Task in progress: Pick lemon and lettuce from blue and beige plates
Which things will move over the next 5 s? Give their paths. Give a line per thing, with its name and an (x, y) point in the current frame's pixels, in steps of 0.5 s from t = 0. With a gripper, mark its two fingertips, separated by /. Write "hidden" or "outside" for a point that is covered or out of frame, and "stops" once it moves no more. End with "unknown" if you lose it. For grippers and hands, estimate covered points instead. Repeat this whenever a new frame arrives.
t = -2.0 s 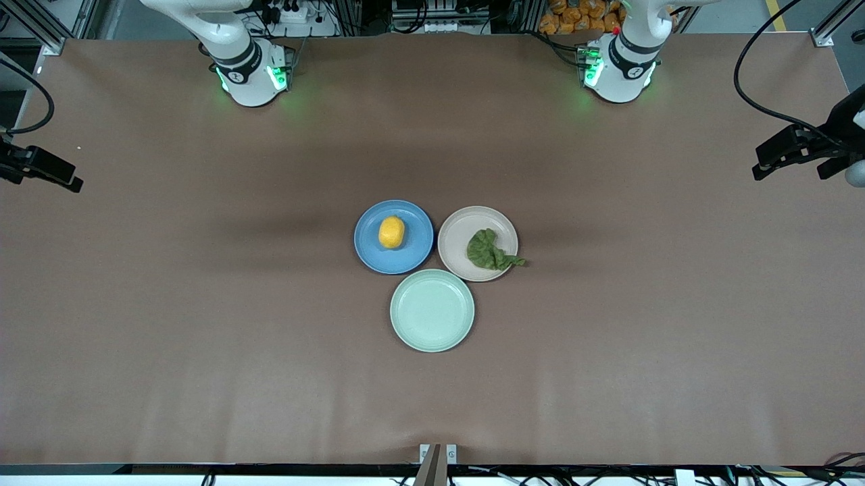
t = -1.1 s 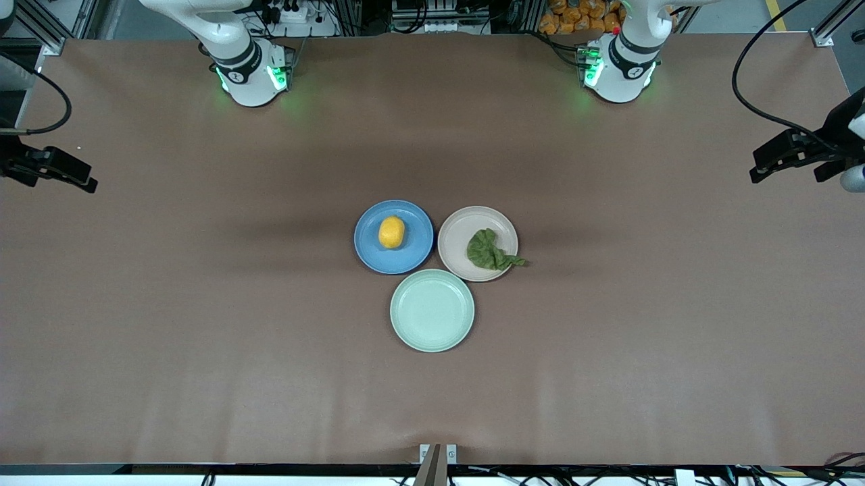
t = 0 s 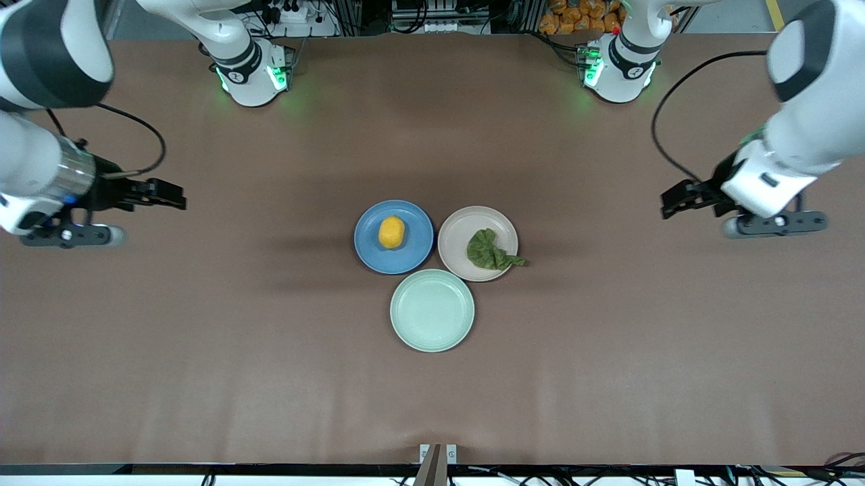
yellow lemon: (392, 232) (392, 232) (392, 232) (392, 232) (392, 232) (392, 232) (392, 232) (391, 233) (378, 237) (359, 243) (326, 253)
green lettuce leaf: (491, 251) (491, 251) (491, 251) (491, 251) (491, 251) (491, 251) (491, 251) (498, 251) (541, 257) (605, 266) (634, 269)
robot's left gripper: (667, 215)/(714, 212) (598, 230)/(639, 221) (540, 239)/(577, 222) (503, 255)/(535, 236) (482, 259)/(510, 239) (479, 254)/(500, 239) (488, 249)/(489, 248) (488, 253)/(489, 253) (527, 260)/(528, 259) (596, 265)/(597, 265) (635, 264)/(636, 263)
robot's right gripper: (134, 206)/(182, 204) (199, 227)/(244, 222) (272, 248)/(315, 248) (329, 253)/(368, 258) (357, 247)/(393, 251) (364, 239)/(398, 243) (371, 231)/(405, 235) (376, 231)/(404, 235) (381, 234)/(402, 237) (369, 240)/(391, 243) (316, 243)/(340, 246)

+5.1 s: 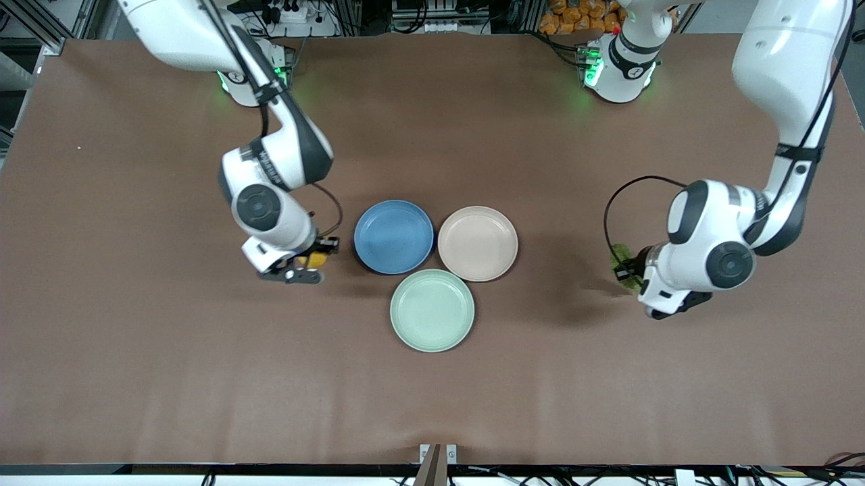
yellow lemon: (314, 257) (246, 271) (217, 267) (213, 263) (218, 264) stops
robot's left gripper: (626, 264)/(627, 264) (613, 267)/(618, 265) (615, 279)/(641, 268) (644, 280)/(682, 262) (679, 250)/(724, 232) (702, 229)/(755, 218) (705, 221)/(761, 215) (712, 209)/(769, 205) (716, 203)/(773, 199) (715, 194)/(771, 191) (714, 183)/(769, 180)
robot's right gripper: (303, 249)/(327, 251) (235, 267)/(259, 266) (209, 268)/(233, 265) (206, 263)/(229, 261) (209, 264)/(232, 262) (204, 266)/(236, 263) (189, 268)/(227, 265) (171, 262)/(212, 259) (124, 235)/(170, 231) (81, 209)/(133, 205) (57, 206)/(109, 203)

